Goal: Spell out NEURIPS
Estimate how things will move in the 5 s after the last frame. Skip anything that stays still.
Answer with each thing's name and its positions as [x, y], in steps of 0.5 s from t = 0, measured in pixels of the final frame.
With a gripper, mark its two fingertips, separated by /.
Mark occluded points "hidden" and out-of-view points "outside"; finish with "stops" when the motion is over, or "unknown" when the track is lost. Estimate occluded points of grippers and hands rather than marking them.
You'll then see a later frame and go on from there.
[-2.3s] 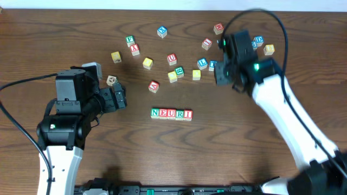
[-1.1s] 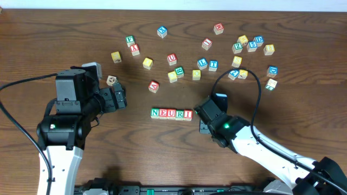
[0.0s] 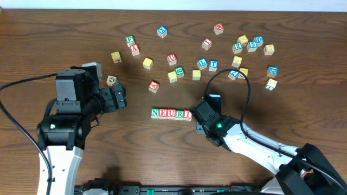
right gripper: [203, 118]/[212, 118] [202, 117]/[212, 118] [201, 116]/[210, 117] [199, 115]/[208, 116] [198, 115]/[207, 116] stops

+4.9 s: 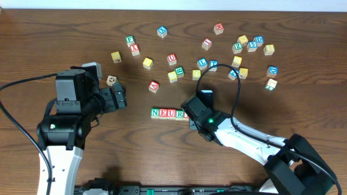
right gripper: [195, 115]/[209, 115] [198, 114]/[212, 114] [202, 110]/[216, 111] [222, 86]/[236, 88] [228, 63]/[243, 66] [227, 44]/[242, 47] [234, 45]/[249, 48] [232, 55]/[246, 57] [231, 56]/[245, 59] stops

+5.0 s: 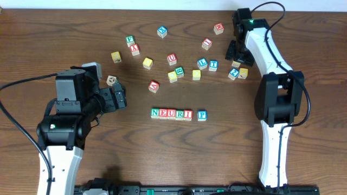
yellow S block: [237, 62] [237, 62] [237, 62] [236, 62] [239, 61] [246, 53] hidden hidden hidden hidden hidden
right gripper: [231, 58]/[245, 61] [229, 60]/[243, 63] [230, 61]/[242, 63] [231, 61]/[241, 63] [234, 60]/[244, 62] [244, 50]/[254, 53] [251, 50]/[262, 52] [227, 69]/[237, 70] [208, 94]/[218, 94] [205, 103]/[215, 103] [208, 108]/[217, 109]

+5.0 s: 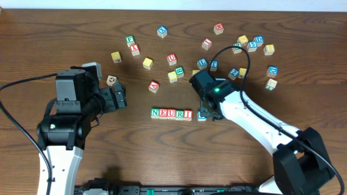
right gripper: [208, 108]/[217, 109] [210, 114]/[219, 115] [208, 115]/[217, 116] [205, 115]/[215, 116] [203, 115]/[212, 116] stops

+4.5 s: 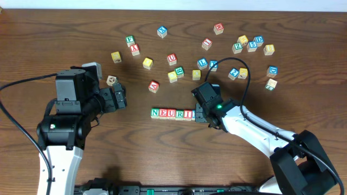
right gripper: [202, 114]/[211, 115] [203, 115]/[212, 115] [203, 115]/[212, 116] [203, 116]/[212, 116] [203, 116]/[212, 116] [202, 116]/[213, 116] [202, 115]/[214, 116] [206, 115]/[218, 116] [212, 115]/[224, 117] [214, 117]/[224, 119] [212, 119]/[221, 121]

